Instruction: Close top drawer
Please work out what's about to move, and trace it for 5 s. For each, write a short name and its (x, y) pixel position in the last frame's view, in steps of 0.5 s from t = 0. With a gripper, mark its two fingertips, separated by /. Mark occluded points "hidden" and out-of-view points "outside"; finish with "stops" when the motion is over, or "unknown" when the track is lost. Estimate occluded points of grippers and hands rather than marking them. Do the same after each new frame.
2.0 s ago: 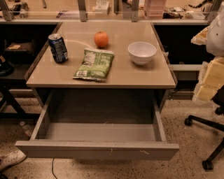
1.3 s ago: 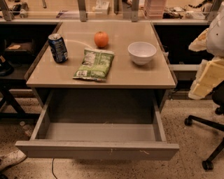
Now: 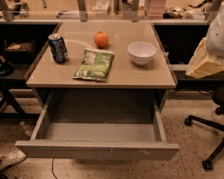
robot gripper with yellow fingers: (187, 68)/(188, 74) (192, 87)/(193, 94) (191, 123)/(193, 129) (188, 129)/(190, 135) (184, 138)/(186, 144) (173, 157)/(175, 163) (166, 168)/(167, 174) (162, 167)/(164, 172) (152, 163)/(154, 168) (145, 159)/(147, 163) (142, 152)/(143, 156)

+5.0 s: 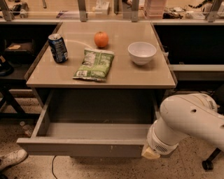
grey top drawer: (99, 123) (99, 120) (99, 117) (99, 117) (100, 114) (100, 112) (100, 112) (100, 110) (101, 107) (101, 103) (101, 101)
robot gripper with yellow fingers: (142, 152)/(143, 156) (142, 149)/(143, 153) (140, 142)/(141, 146) (142, 141)/(144, 145) (143, 138)/(144, 142) (144, 134)/(145, 138) (144, 134)/(145, 138) (143, 131)/(144, 135) (142, 125)/(143, 128) (142, 119)/(143, 122) (141, 113)/(142, 116)

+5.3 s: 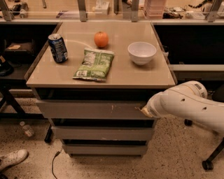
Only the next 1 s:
robot gripper with yellow fingers: (141, 109)/(142, 112) (149, 112)/(150, 115) (173, 122)/(175, 126)

